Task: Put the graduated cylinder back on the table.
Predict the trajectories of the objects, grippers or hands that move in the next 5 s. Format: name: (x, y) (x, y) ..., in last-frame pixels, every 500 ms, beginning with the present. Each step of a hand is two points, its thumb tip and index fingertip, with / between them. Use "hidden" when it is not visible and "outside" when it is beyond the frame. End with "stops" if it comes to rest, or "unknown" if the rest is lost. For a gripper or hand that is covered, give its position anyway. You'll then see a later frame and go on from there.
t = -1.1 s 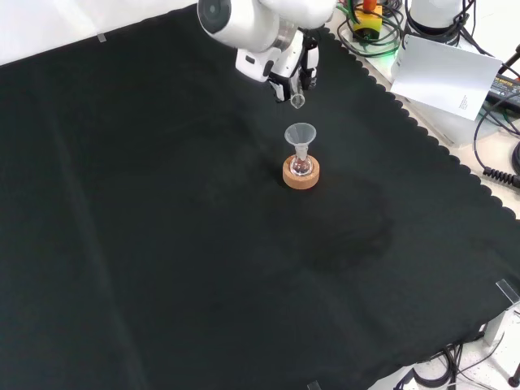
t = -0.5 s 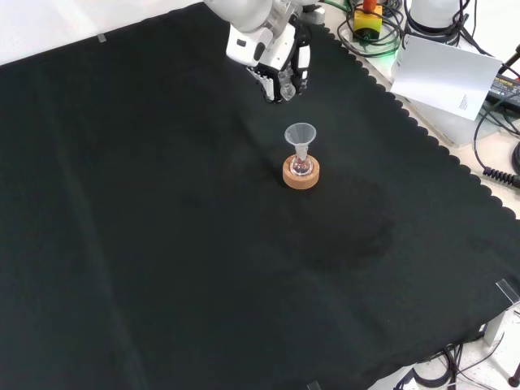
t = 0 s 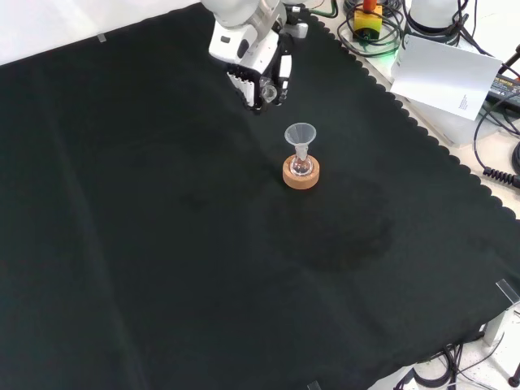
clear graduated cylinder: (266, 90) (250, 110) (237, 125) (225, 139) (214, 153) (207, 159) (205, 164) (204, 165) (204, 160) stops
five-fingered robot hand: (275, 102)/(259, 106) (258, 119)/(242, 123) (246, 134)/(230, 137) (234, 148)/(219, 150) (223, 162)/(208, 164) (218, 168)/(202, 168) (216, 172)/(200, 173) (215, 172)/(199, 173) (215, 169)/(196, 171) (217, 162)/(189, 166) (218, 147)/(177, 149)

